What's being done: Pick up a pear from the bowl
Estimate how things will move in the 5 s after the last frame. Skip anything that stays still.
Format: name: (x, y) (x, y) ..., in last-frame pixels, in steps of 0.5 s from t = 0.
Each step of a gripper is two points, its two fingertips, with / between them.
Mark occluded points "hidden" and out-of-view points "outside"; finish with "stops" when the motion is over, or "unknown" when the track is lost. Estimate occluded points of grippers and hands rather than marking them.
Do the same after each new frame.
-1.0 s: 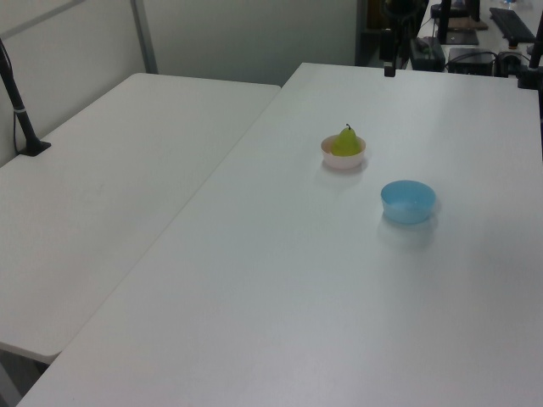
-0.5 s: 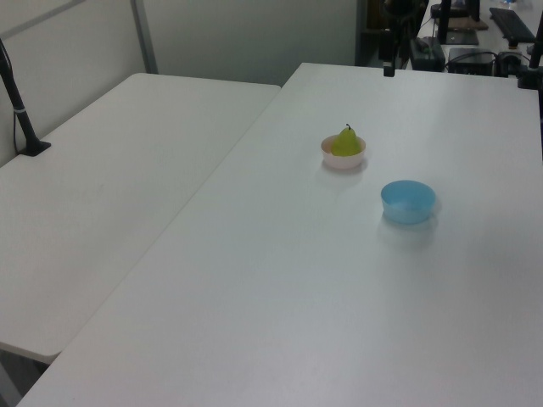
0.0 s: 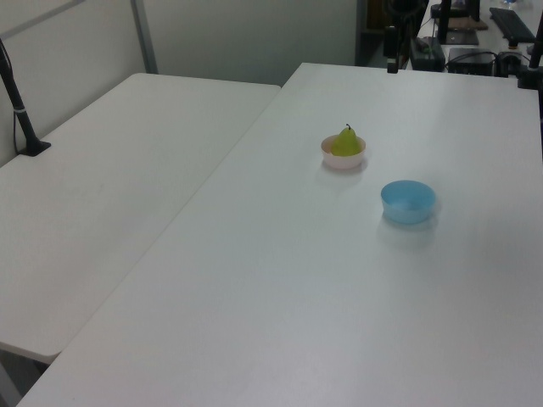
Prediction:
green pear: (346, 144) (346, 144) (346, 144) (346, 144) (346, 144) (346, 144) (346, 144) (345, 144) (344, 131) (348, 113) (358, 110)
gripper: (405, 56)/(393, 73) (387, 64)/(376, 78) (372, 85)/(361, 100) (362, 109)/(351, 124) (355, 122)/(345, 137) (350, 135)/(341, 150) (350, 138)/(342, 153) (349, 140)/(342, 152) (348, 126)/(341, 138) (354, 105)/(345, 117) (363, 103)/(355, 114)

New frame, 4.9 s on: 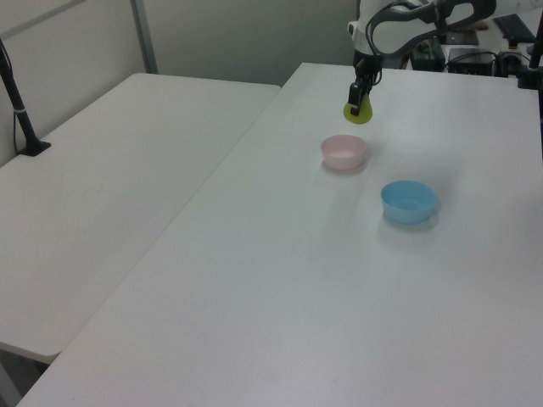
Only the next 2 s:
green pear: (358, 109) (355, 116) (354, 120) stops
gripper: (363, 103)/(355, 114) (360, 109)/(352, 120) (360, 114)/(352, 126) (358, 91)/(346, 108) (364, 81)/(350, 97)

